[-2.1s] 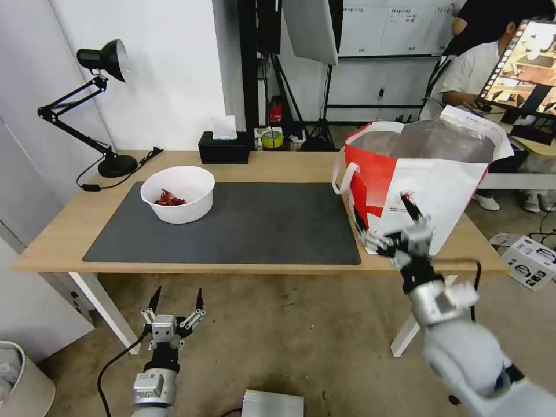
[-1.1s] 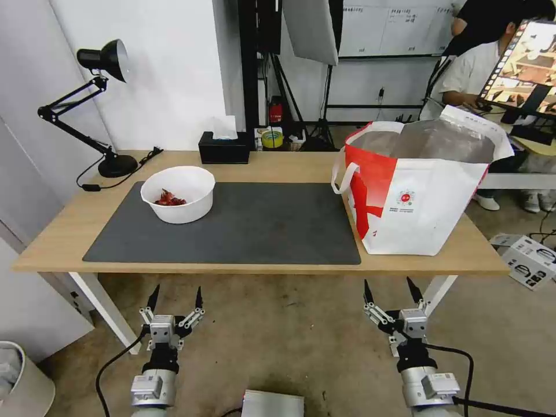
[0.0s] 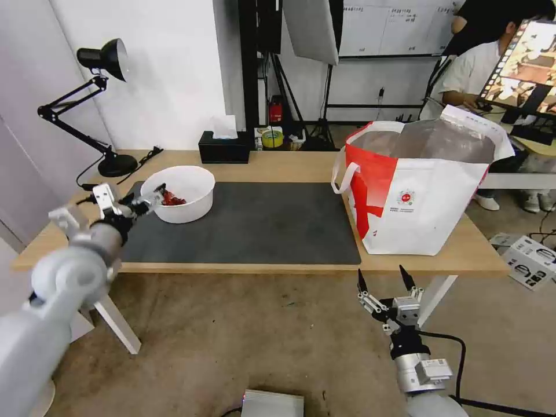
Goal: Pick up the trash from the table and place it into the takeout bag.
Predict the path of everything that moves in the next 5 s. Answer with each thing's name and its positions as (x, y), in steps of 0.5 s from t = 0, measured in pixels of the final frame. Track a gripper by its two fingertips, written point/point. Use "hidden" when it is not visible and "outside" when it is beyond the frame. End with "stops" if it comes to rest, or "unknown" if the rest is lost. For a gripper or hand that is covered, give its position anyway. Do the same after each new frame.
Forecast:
white plastic bowl with crayfish shells: (178, 194) (178, 194) (178, 194) (178, 194) (178, 194) (182, 194) (190, 182) (240, 150) (301, 112) (352, 89) (374, 97)
robot's left gripper: (132, 196)/(165, 184) (134, 198)/(166, 186) (130, 198)/(164, 190) (130, 200)/(161, 193) (137, 201)/(155, 197) (147, 196)/(147, 196) (154, 178)/(154, 178) (186, 151)/(186, 151) (255, 104)/(255, 104) (301, 78)/(301, 77) (355, 71)/(355, 71)

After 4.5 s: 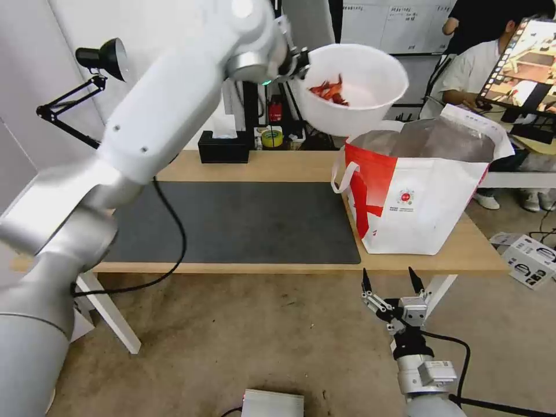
white plastic bowl with crayfish shells: (352, 89) (374, 97) (395, 106) (401, 121) (407, 133) hidden hidden hidden hidden hidden hidden
robot's left gripper: (301, 78)/(301, 77) (355, 71)/(355, 71) (356, 86)/(356, 86) (358, 103)/(358, 103) (366, 114)/(366, 114) (364, 118)/(381, 118) (358, 89)/(400, 85) (304, 57)/(347, 64) (219, 110)/(258, 128) (151, 169)/(194, 185) (119, 226)/(166, 234)

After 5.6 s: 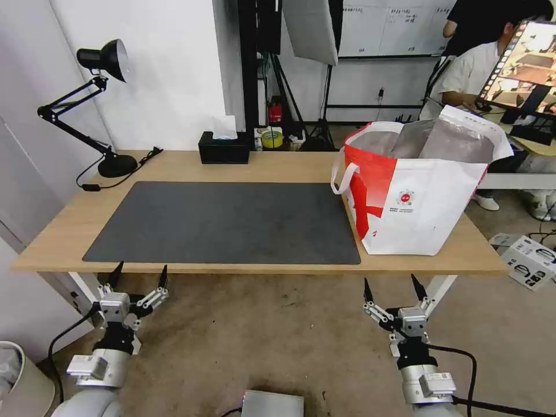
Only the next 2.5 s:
robot's left gripper: (121, 265)/(166, 267) (128, 275)/(173, 278) stops

